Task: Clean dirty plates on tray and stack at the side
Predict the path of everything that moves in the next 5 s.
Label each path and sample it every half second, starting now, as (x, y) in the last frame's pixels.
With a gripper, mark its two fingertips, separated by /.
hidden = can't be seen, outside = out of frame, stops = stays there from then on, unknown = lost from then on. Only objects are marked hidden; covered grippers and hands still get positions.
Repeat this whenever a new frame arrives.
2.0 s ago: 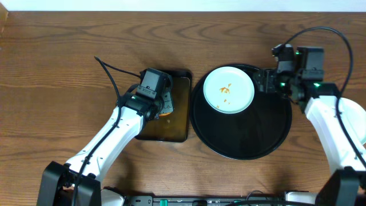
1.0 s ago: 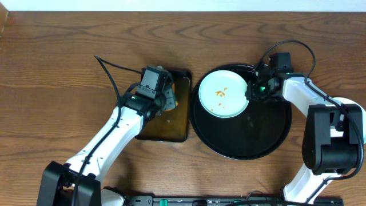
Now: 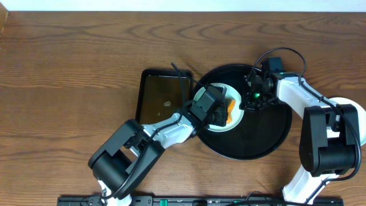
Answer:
pale green plate: (219, 107) (218, 107) (218, 107) (218, 107) (218, 107) (217, 107) (217, 107) (225, 102) (245, 93) (255, 94) (256, 93)
orange and green sponge: (226, 111) (207, 102) (205, 101) (205, 102) (203, 101) (196, 96) hidden hidden hidden hidden hidden
robot's left gripper: (228, 113)/(229, 113) (206, 105)/(207, 105) (207, 99)/(208, 99) (219, 119)/(220, 119) (199, 102)/(200, 102) (195, 91)/(196, 91) (177, 100)/(179, 101) (175, 101)/(176, 101) (167, 98)/(168, 98) stops
robot's right gripper: (241, 108)/(241, 108) (240, 109)/(240, 109) (240, 109)/(240, 109) (240, 109)/(240, 109) (240, 109)/(240, 109) (240, 110)/(240, 110) (239, 108)/(239, 108) (248, 104)/(248, 104) (277, 89)/(277, 89) (284, 88)/(284, 88) (280, 84)/(280, 84)

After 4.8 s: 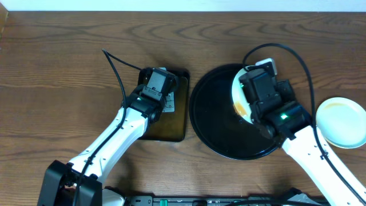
pale green plate: (254, 95) (259, 89) (270, 87) (305, 96) (335, 111) (341, 116) (341, 118) (341, 121) stops
robot's left gripper: (165, 97)/(166, 97) (165, 97)/(166, 97) (165, 97)/(166, 97) (166, 97)/(167, 97) (167, 100)/(168, 101) (161, 98)/(173, 102) (147, 87)/(166, 89) (133, 125)/(154, 122) (126, 124)/(148, 122) (123, 126)/(145, 124) (123, 126)/(145, 124)
robot's right gripper: (279, 85)/(279, 85) (283, 82)/(283, 82) (293, 82)/(293, 82) (334, 100)/(334, 100) outside (358, 119)/(364, 127) (295, 86)/(316, 93) (258, 111)/(286, 112) (260, 119)/(290, 117) (263, 125)/(294, 123) (264, 125)/(295, 124)

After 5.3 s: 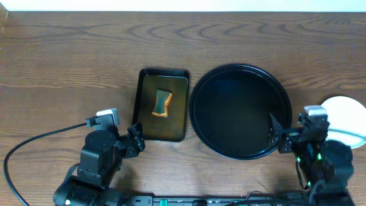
robot's left gripper: (123, 126)/(145, 124) (123, 126)/(145, 124) (123, 126)/(145, 124) (123, 126)/(145, 124) (122, 128)/(145, 126) (114, 125)/(135, 123) (105, 111)/(128, 112) (110, 115)/(133, 117) stops
robot's right gripper: (271, 114)/(304, 111) (272, 113)/(306, 109) (264, 119)/(294, 116) stops

